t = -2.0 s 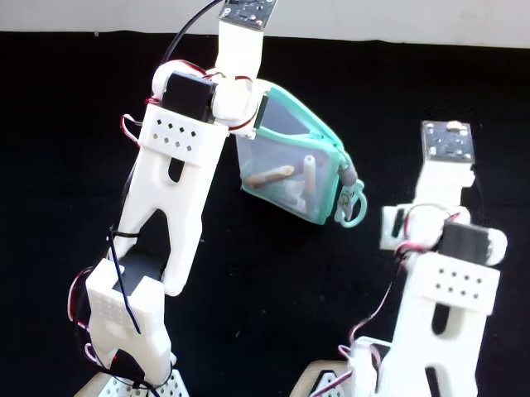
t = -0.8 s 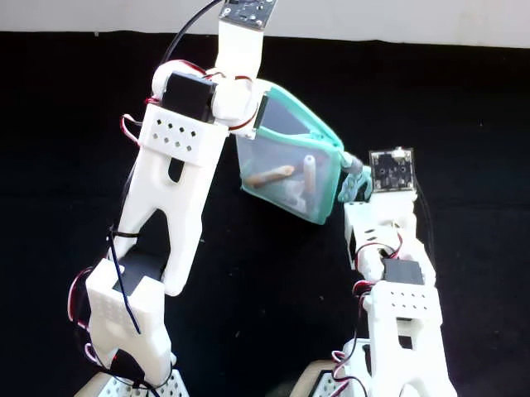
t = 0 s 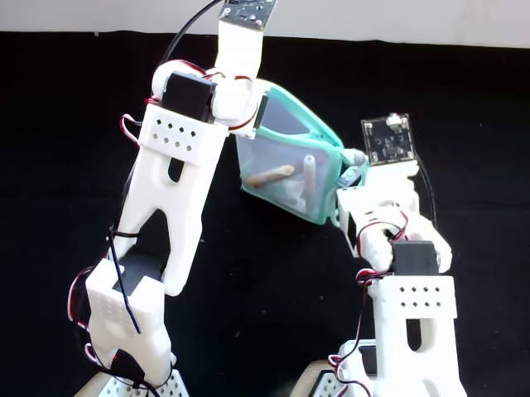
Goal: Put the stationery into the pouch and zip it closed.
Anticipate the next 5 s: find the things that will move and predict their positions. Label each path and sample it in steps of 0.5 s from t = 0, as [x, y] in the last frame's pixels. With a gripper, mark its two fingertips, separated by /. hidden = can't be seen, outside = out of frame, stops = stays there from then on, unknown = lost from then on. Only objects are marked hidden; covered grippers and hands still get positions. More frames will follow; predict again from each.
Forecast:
right gripper: [361, 182]/[369, 180] [383, 194]/[392, 192] [362, 180]/[371, 177] [346, 175]/[355, 172] [340, 180]/[349, 176] [349, 180]/[358, 176] [341, 187]/[358, 179] [328, 185]/[360, 174] [329, 179]/[356, 170] [349, 179]/[358, 175] [360, 170]/[370, 166]

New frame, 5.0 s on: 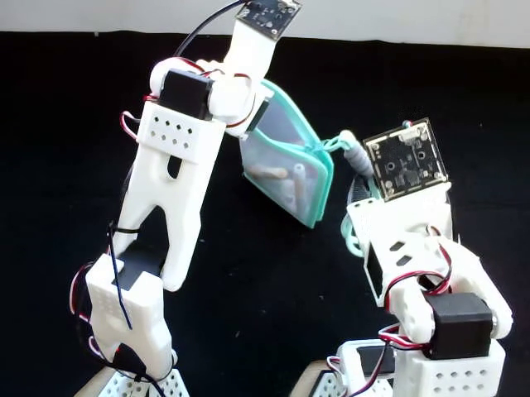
translucent pouch with teal trim: [287, 154] [286, 155] [286, 156] [285, 154] [285, 153] [285, 153] [285, 154] [286, 153] [287, 152] [288, 152] [299, 152]
left gripper: [243, 122]/[240, 117] [243, 122]/[240, 117] [243, 122]/[240, 117] [243, 122]/[240, 117] [243, 122]/[240, 117] [243, 122]/[239, 117] [243, 122]/[239, 117] [243, 122]/[240, 117] [243, 122]/[240, 117] [246, 122]/[241, 117] [274, 83]/[219, 76]
right gripper: [360, 170]/[370, 166] [378, 160]/[387, 157] [385, 162]/[396, 159] [335, 194]/[365, 179] [324, 190]/[358, 176] [325, 182]/[353, 172] [333, 181]/[347, 174] [339, 169]/[350, 164] [344, 146]/[359, 139] [349, 141]/[365, 134] [347, 122]/[364, 115]

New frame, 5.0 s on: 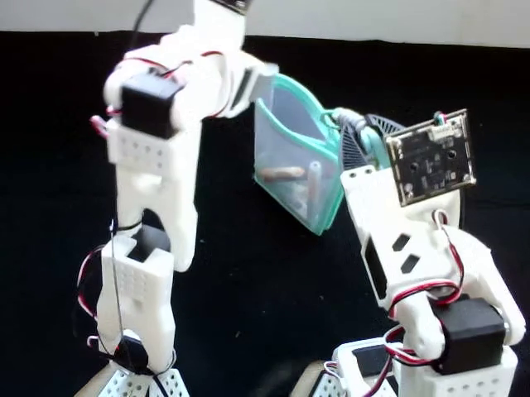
translucent pouch with teal trim: [299, 152] [299, 151] [299, 151] [303, 150] [312, 159] [317, 168] [310, 171] [305, 171] stops
left gripper: [274, 83]/[219, 76] [213, 95]/[197, 91] [225, 140]/[219, 136] [247, 130]/[240, 126] [266, 130]/[259, 126] [282, 149]/[275, 143] [269, 140]/[262, 136] [213, 108]/[203, 105] [234, 142]/[178, 122] [289, 197]/[223, 162] [315, 217]/[245, 172]
right gripper: [347, 122]/[364, 115] [346, 117]/[362, 110] [345, 116]/[362, 109] [347, 116]/[364, 109] [352, 109]/[369, 103] [354, 107]/[371, 102] [343, 112]/[359, 107] [335, 115]/[351, 110] [332, 116]/[348, 111] [328, 120]/[344, 115] [328, 121]/[343, 116]

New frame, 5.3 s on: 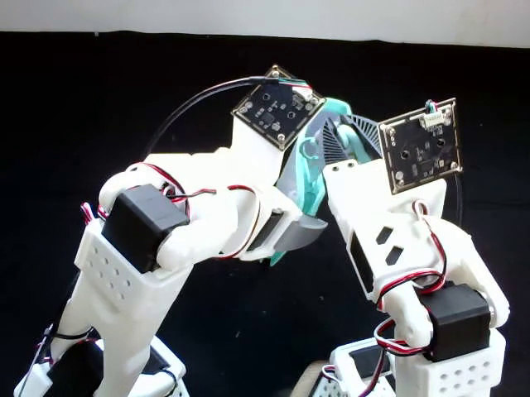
translucent pouch with teal trim: [303, 174] [303, 174] [305, 173] [301, 170] [284, 170] [274, 173] [263, 175] [251, 177] [244, 178] stops
left gripper: [327, 224]/[253, 175] [336, 221]/[271, 173] [340, 222]/[286, 176] [312, 198]/[278, 169] [266, 179]/[259, 172] [251, 181]/[244, 174] [240, 185]/[232, 178] [229, 189]/[221, 182] [221, 191]/[214, 184] stops
right gripper: [328, 120]/[344, 115] [328, 120]/[344, 115] [328, 120]/[344, 115] [328, 120]/[343, 115] [334, 115]/[348, 112] [355, 107]/[366, 104] [307, 153]/[328, 139] [259, 200]/[290, 175] [230, 224]/[265, 194] [228, 215]/[261, 189] [226, 206]/[257, 184]

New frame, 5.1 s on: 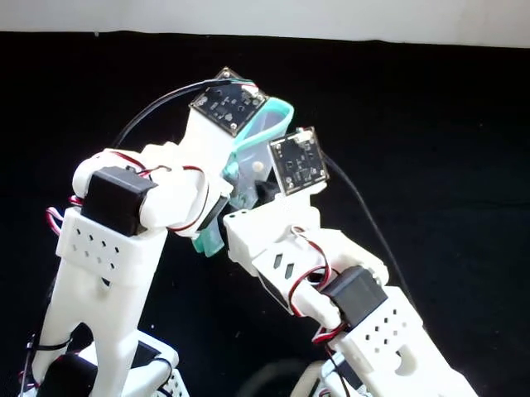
translucent pouch with teal trim: [243, 175] [241, 175] [239, 176] [239, 176] [239, 176] [239, 176] [233, 174] [226, 171] [227, 170] [235, 173] [238, 173]
right gripper: [226, 204]/[257, 183] [237, 193]/[246, 185] [248, 186]/[253, 182] [240, 199]/[268, 189] [233, 212]/[284, 195] [223, 209]/[261, 182] [215, 204]/[245, 177] [208, 199]/[229, 175] [221, 177]/[244, 164] [245, 190]/[262, 181] [265, 194]/[282, 181]

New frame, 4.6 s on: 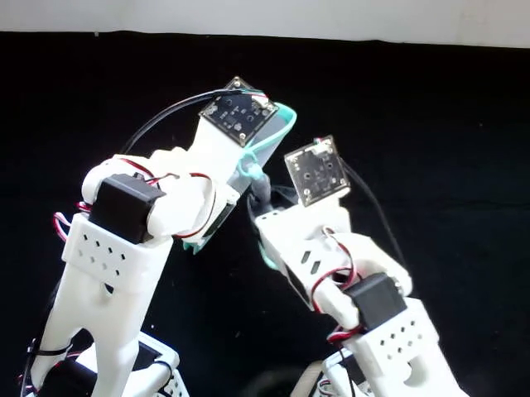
translucent pouch with teal trim: [237, 174] [238, 173] [241, 173] [242, 172] [237, 179] [234, 193] [237, 197] [242, 198] [229, 198] [236, 213] [243, 229]
left gripper: [225, 191]/[218, 184] [225, 191]/[218, 184] [229, 192]/[222, 185] [229, 192]/[222, 185] [227, 200]/[219, 194] [224, 213]/[217, 206] [220, 217]/[213, 210] [224, 217]/[217, 210] [210, 216]/[203, 209] [240, 222]/[224, 204] [269, 229]/[244, 199]
right gripper: [250, 195]/[266, 185] [269, 194]/[287, 180] [288, 160]/[306, 149] [294, 135]/[311, 127] [297, 122]/[315, 116] [315, 117]/[330, 112] [364, 101]/[379, 99] [369, 103]/[383, 101] [384, 91]/[460, 99] [363, 130]/[428, 130] [341, 169]/[395, 160]

